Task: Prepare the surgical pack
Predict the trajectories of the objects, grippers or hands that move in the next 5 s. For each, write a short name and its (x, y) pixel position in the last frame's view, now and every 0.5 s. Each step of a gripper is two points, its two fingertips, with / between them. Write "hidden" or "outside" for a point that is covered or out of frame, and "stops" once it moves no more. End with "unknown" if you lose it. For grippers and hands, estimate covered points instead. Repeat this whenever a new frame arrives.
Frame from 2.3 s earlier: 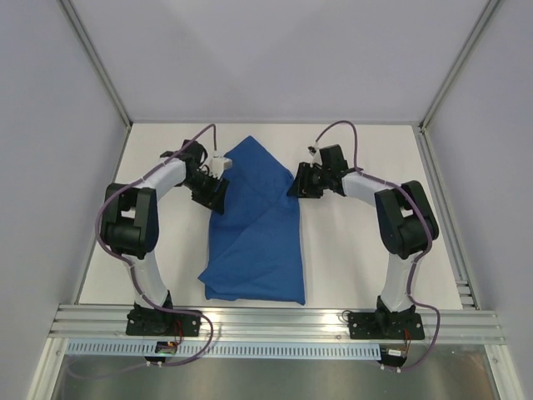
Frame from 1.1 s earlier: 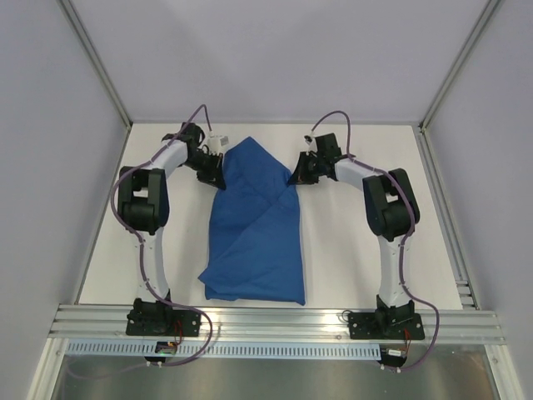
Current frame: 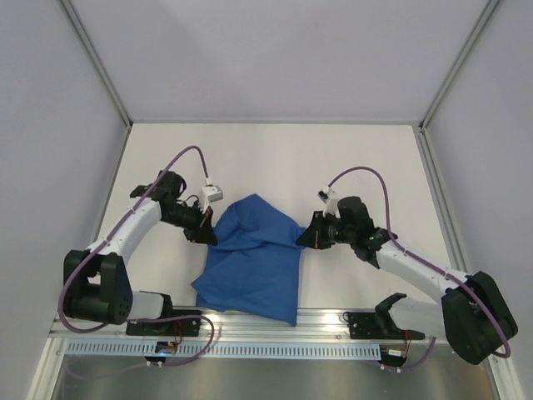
blue surgical wrap: (252, 262) (252, 263) (252, 262) (252, 264) (251, 263) (250, 268) (249, 275) (249, 276) (249, 276) (245, 254) (239, 219)
robot's left gripper: (217, 242)/(217, 242) (216, 249)/(216, 249) (213, 249)/(213, 249) (213, 249)/(213, 249) (210, 247)/(212, 249) (196, 242)/(201, 254) (183, 243)/(193, 254) (194, 243)/(205, 258) (202, 253)/(210, 266) (206, 258)/(206, 258) (195, 191)/(208, 206)
robot's right gripper: (297, 241)/(297, 241) (292, 220)/(313, 216) (262, 199)/(277, 199) (255, 222)/(258, 223) (253, 203)/(253, 203) (246, 255)/(246, 255) (251, 329)/(255, 310) (265, 310)/(275, 286) (284, 271)/(303, 265) (284, 257)/(285, 257) (270, 193)/(284, 194)

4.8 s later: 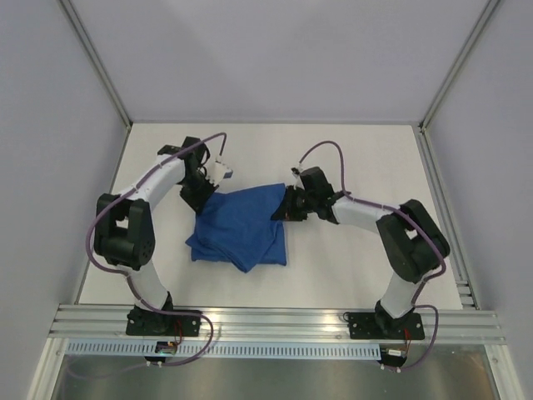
blue surgical wrap: (240, 226) (239, 209) (239, 209) (239, 209) (238, 208) (232, 215) (230, 217) stops
robot's left gripper: (200, 213)/(201, 213) (229, 203)/(234, 233) (249, 232)/(242, 259) (244, 239)/(243, 245) (243, 236)/(243, 236) (239, 264)/(239, 264) (239, 265)/(239, 265) (238, 264)/(229, 288) (221, 230)/(223, 260) (207, 249)/(207, 275) (207, 243)/(208, 256)
robot's right gripper: (274, 218)/(275, 218) (280, 203)/(294, 203) (279, 226)/(288, 228) (273, 228)/(282, 230) (272, 230)/(273, 231) (270, 232)/(271, 233) (271, 229)/(275, 231) (283, 226)/(296, 228) (273, 242)/(275, 242) (246, 258)/(246, 258) (236, 259)/(236, 259)

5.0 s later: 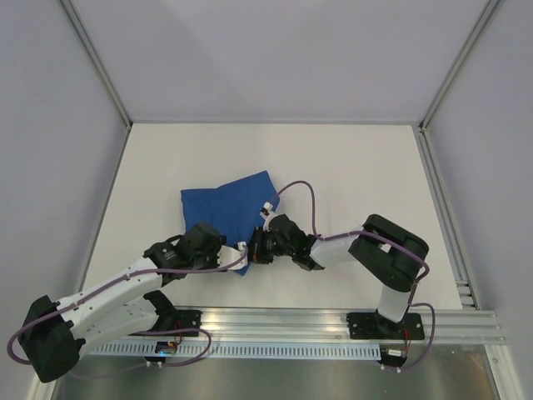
blue surgical wrap: (229, 219) (228, 218) (223, 214) (218, 213) (213, 213) stops
robot's left gripper: (207, 242)/(208, 258) (209, 246)/(209, 246) (208, 243)/(208, 243) (208, 239)/(208, 239) (207, 237)/(207, 237) (207, 242)/(207, 242) (206, 245)/(206, 247) (205, 244)/(206, 247) (204, 244)/(205, 246) (197, 243)/(201, 266) (217, 223)/(224, 250)
robot's right gripper: (236, 259)/(236, 259) (231, 255)/(231, 255) (220, 241)/(220, 241) (217, 228)/(217, 228) (222, 213)/(222, 213) (236, 213)/(236, 213) (244, 218)/(244, 218) (221, 230)/(221, 230) (204, 243)/(204, 243) (231, 264)/(232, 264) (256, 216)/(264, 218)

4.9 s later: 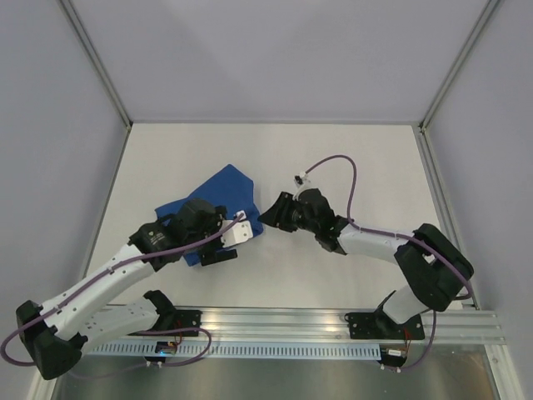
blue surgical wrap: (211, 215) (211, 215) (210, 219) (209, 222) (209, 222) (209, 222) (209, 222) (207, 226) (205, 230) stops
robot's left gripper: (216, 224)/(223, 251) (213, 240)/(214, 245) (205, 249)/(205, 249) (189, 255)/(189, 281) (221, 211)/(228, 237) (223, 230)/(227, 245) (222, 238)/(222, 238) (218, 250)/(218, 250) (217, 246)/(212, 270) (199, 240)/(197, 268) (177, 257)/(181, 280)
robot's right gripper: (258, 219)/(266, 221) (247, 212)/(251, 213) (249, 222)/(250, 222) (265, 234)/(273, 233) (259, 241)/(268, 236) (250, 246)/(257, 242) (249, 243)/(251, 242) (248, 245)/(250, 245) (251, 240)/(256, 239) (240, 211)/(255, 207) (230, 229)/(242, 228)

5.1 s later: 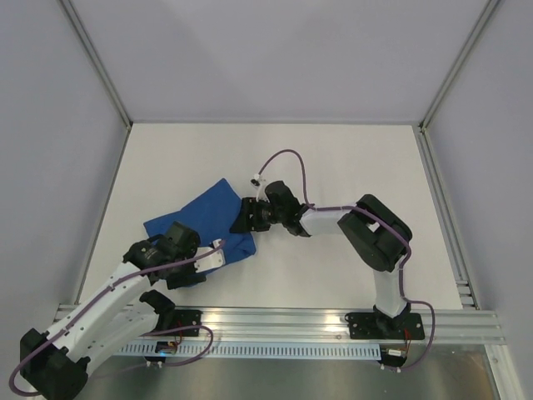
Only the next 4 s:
blue surgical wrap: (204, 233) (205, 233) (247, 219) (289, 197) (333, 170) stops
robot's left gripper: (176, 256)/(181, 279) (171, 237)/(178, 265) (158, 218)/(172, 245) (157, 218)/(174, 242) (159, 219)/(176, 243) (159, 219)/(177, 242) (157, 224)/(177, 246) (156, 237)/(176, 257) (149, 241)/(172, 259)
robot's right gripper: (230, 230)/(242, 229) (235, 229)/(239, 229) (269, 219)/(272, 220) (335, 191)/(339, 193) (367, 172)/(370, 175) (383, 157)/(394, 163) (346, 200)/(346, 200) (347, 179)/(371, 186) (350, 216)/(376, 223)

